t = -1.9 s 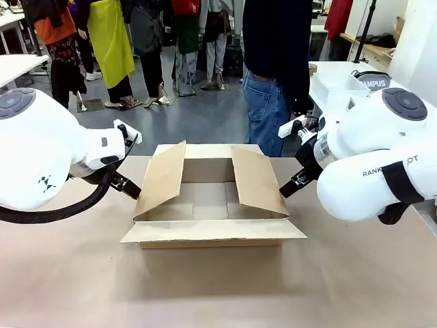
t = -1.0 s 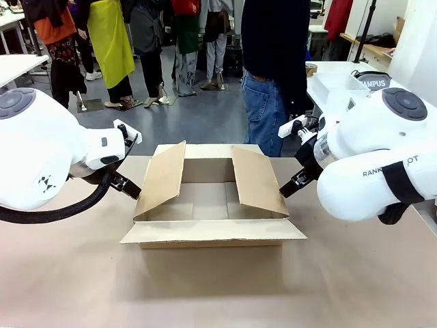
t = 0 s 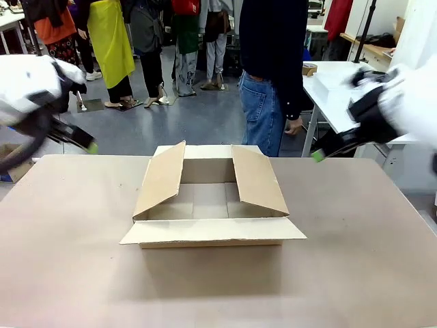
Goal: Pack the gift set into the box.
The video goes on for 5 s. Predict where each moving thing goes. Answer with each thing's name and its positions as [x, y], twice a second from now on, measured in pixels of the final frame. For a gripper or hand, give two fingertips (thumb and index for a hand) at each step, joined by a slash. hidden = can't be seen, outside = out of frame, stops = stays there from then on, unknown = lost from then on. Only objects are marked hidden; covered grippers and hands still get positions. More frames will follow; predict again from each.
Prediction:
small white digital clock: hidden [356, 109] [357, 110] [356, 106] [348, 85] hidden hidden hidden hidden hidden hidden
hand on the left: [301, 128]/[287, 133] [306, 124]/[291, 127] [335, 116]/[331, 119] [363, 105]/[369, 107] [363, 83]/[369, 86] outside outside outside outside [338, 81]/[335, 86] [336, 82]/[333, 87]
robot's left gripper: [100, 156]/[71, 144] [29, 153]/[23, 153] outside outside outside/[10, 182] [113, 165]/[104, 173] [126, 160]/[113, 168] [199, 151]/[168, 159] [202, 158]/[169, 165] [204, 156]/[169, 162] [201, 159]/[167, 162]
robot's right gripper: [335, 152]/[309, 160] [423, 165]/[406, 146] outside outside [398, 154]/[379, 133] [303, 158]/[275, 151] [309, 153]/[281, 146] stops

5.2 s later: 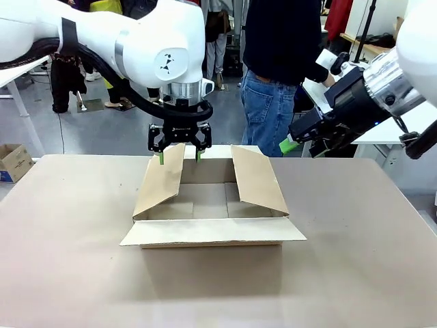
hand on the left: [335, 83]/[333, 88] outside outside outside [353, 72]/[354, 76] [339, 81]/[336, 86] [348, 72]/[348, 76] [361, 60]/[365, 63] outside outside [362, 54]/[359, 61]
robot's left gripper: [199, 160]/[165, 162] [191, 168]/[158, 165] [179, 165]/[145, 160] [163, 149]/[127, 145] [140, 141]/[102, 145] [127, 149]/[91, 154] [114, 159]/[80, 168] [106, 184]/[78, 195] [110, 177]/[82, 188] stops
robot's right gripper: [310, 156]/[282, 149] [310, 156]/[282, 149] [310, 156]/[282, 149] [310, 155]/[282, 149] [310, 155]/[282, 149] [310, 155]/[282, 149] [310, 155]/[282, 149] [310, 156]/[282, 149] [288, 159]/[251, 158] [271, 166]/[232, 172] [254, 176]/[219, 182]

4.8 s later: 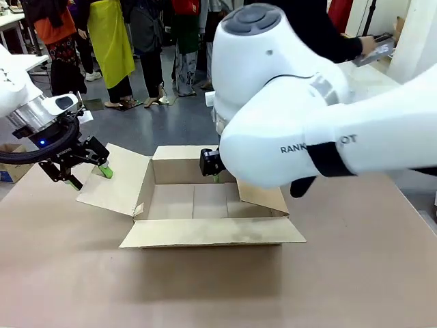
white plastic basket: [339, 87] [339, 87] [339, 87] [339, 87] [339, 87] [339, 87] [335, 59] [328, 65] [318, 73] [305, 81] [289, 89]
small white digital clock: hidden hidden hidden hidden hidden hidden hidden hidden [294, 70] [275, 76] [256, 82]
grey CAMPUS pencil case: [374, 51] [339, 76] [335, 83] hidden hidden [336, 81] [337, 51] [329, 57] [320, 65] [309, 74] [296, 82]
hand on the left: [378, 43]/[376, 51] [345, 67]/[341, 75] [342, 77]/[340, 84] [351, 76]/[352, 83] [351, 79]/[353, 86] [343, 83]/[345, 90] [337, 55]/[339, 62] [313, 54]/[319, 65] [287, 55]/[294, 69] [267, 60]/[272, 77] [249, 65]/[249, 82]
hand on the right: outside outside outside outside [319, 63]/[324, 65] [324, 70]/[329, 73] [326, 40]/[335, 41] [323, 45]/[334, 47] [319, 52]/[333, 55] [316, 60]/[330, 65] [314, 70]/[325, 77]
robot's right gripper: [254, 170]/[218, 178] [256, 183]/[223, 188] [256, 184]/[223, 189] [263, 171]/[231, 180] [272, 164]/[240, 175] [290, 151]/[256, 161] [320, 173]/[283, 170] [327, 180]/[298, 165] stops

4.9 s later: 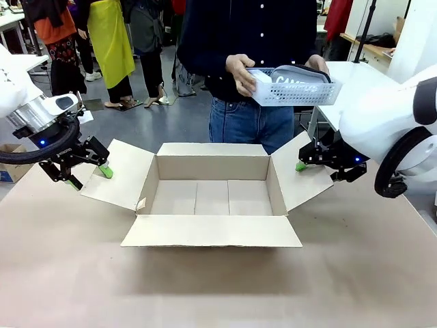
white plastic basket: [294, 87] [268, 93] [233, 103] [211, 153] [209, 188] [210, 193] stops
small white digital clock: [262, 81] [235, 84] [198, 93] [172, 143] [171, 184] [172, 191] [172, 191] [172, 191] [172, 191] hidden hidden
grey CAMPUS pencil case: [300, 81] [277, 88] [243, 97] [225, 146] [225, 185] [225, 192] stops
white marker with black cap: hidden hidden hidden [186, 170] [189, 195] [190, 202] stops
black pen: hidden hidden hidden [196, 173] [199, 197] [199, 204] stops
hand on the left: [254, 64]/[255, 82] [230, 67]/[223, 84] [193, 73]/[183, 88] [163, 127]/[154, 136] [175, 167]/[153, 179] [214, 124]/[214, 134] outside outside outside outside outside
hand on the right: [315, 67]/[328, 74] [307, 80]/[314, 88] [283, 89]/[288, 99] [264, 136]/[272, 144] [256, 169]/[268, 182] [253, 127]/[247, 134] [261, 143]/[264, 149] outside outside outside outside
robot's left gripper: [110, 177]/[82, 188] [110, 177]/[82, 188] [110, 177]/[82, 188] [110, 177]/[82, 188] [110, 177]/[82, 188] [110, 177]/[82, 188] [92, 165]/[71, 181] outside/[12, 186] outside/[11, 176] outside/[11, 181] outside/[11, 181]
robot's right gripper: [326, 183]/[298, 169] [326, 181]/[298, 167] [326, 181]/[298, 167] [326, 181]/[298, 167] [326, 181]/[298, 167] [326, 181]/[298, 167] [333, 169]/[311, 146] [412, 174]/[422, 136] [406, 164]/[413, 125] [410, 164]/[417, 126] [409, 165]/[416, 126]

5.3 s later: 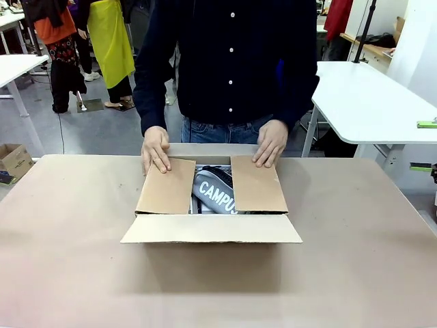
brown cardboard box: [212, 195] [212, 196] [213, 200] [216, 205] [216, 209] [209, 207] stops
hand on the left: [167, 148]/[169, 169] [145, 155]/[161, 180] [96, 199]/[132, 230] [143, 176]/[144, 197] [183, 157]/[156, 170] [191, 153]/[164, 166] stops
hand on the right: [259, 142]/[254, 161] [266, 142]/[259, 157] [251, 159]/[263, 156] [248, 173]/[262, 175] [247, 186]/[262, 192] [245, 186]/[262, 199] [238, 166]/[258, 182] [237, 157]/[255, 174] stops
robot's left gripper: outside/[11, 181] outside/[11, 181] outside/[11, 181] outside/[11, 181] outside/[11, 181] outside/[11, 181] [44, 164]/[64, 175] [75, 178]/[95, 179] [131, 160]/[147, 144] [149, 189]/[166, 165] [176, 182]/[182, 160]
robot's right gripper: [409, 165]/[417, 126] [410, 165]/[417, 126] [409, 165]/[417, 126] [410, 165]/[417, 126] [410, 165]/[417, 126] [410, 165]/[417, 126] [322, 144]/[326, 112] [284, 151]/[286, 127] [222, 152]/[223, 159] [219, 155]/[220, 166] [230, 164]/[231, 187]

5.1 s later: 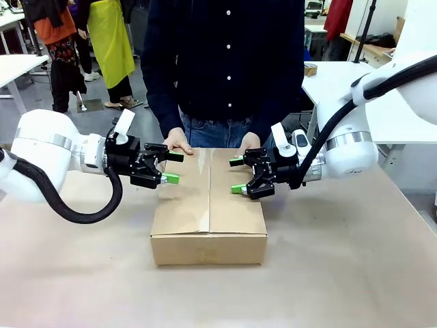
brown tape roll: [308, 70] [308, 70] [308, 70] [308, 70] [309, 69] [312, 68] [315, 67] [291, 69] [246, 75] [227, 91] [229, 90]
hand on the left: [192, 153]/[165, 165] [192, 153]/[165, 165] [192, 153]/[165, 165] [197, 151]/[173, 162] [221, 143]/[213, 148] [246, 132]/[238, 138] [271, 121]/[263, 128] [271, 87]/[271, 98] [244, 67]/[250, 80] [218, 83]/[216, 89] [214, 45]/[216, 53]
hand on the right: [236, 156]/[255, 172] [236, 157]/[255, 172] [236, 157]/[255, 172] [236, 153]/[249, 166] [241, 129]/[234, 133] [272, 97]/[273, 100] [304, 66]/[312, 67] [289, 68]/[293, 70] [248, 78]/[245, 85] [226, 73]/[231, 84] [236, 68]/[235, 85]
robot's left gripper: [179, 180]/[184, 159] [183, 194]/[188, 170] stops

